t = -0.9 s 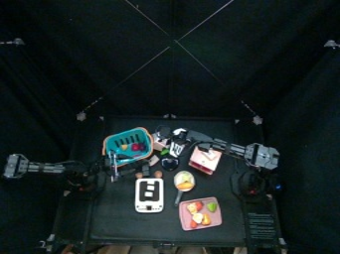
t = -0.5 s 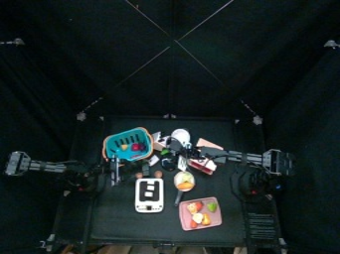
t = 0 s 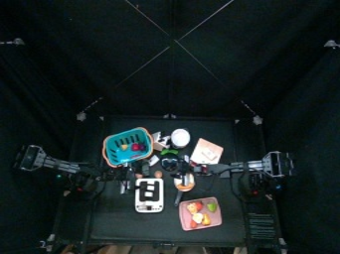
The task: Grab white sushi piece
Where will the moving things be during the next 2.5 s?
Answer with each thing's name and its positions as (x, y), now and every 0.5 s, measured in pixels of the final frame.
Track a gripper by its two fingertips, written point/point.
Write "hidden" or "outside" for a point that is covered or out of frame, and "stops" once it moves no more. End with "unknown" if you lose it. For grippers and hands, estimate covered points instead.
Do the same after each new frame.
robot's left gripper: (145, 175)/(143, 188) (148, 176)/(147, 189) (149, 173)/(149, 185) stops

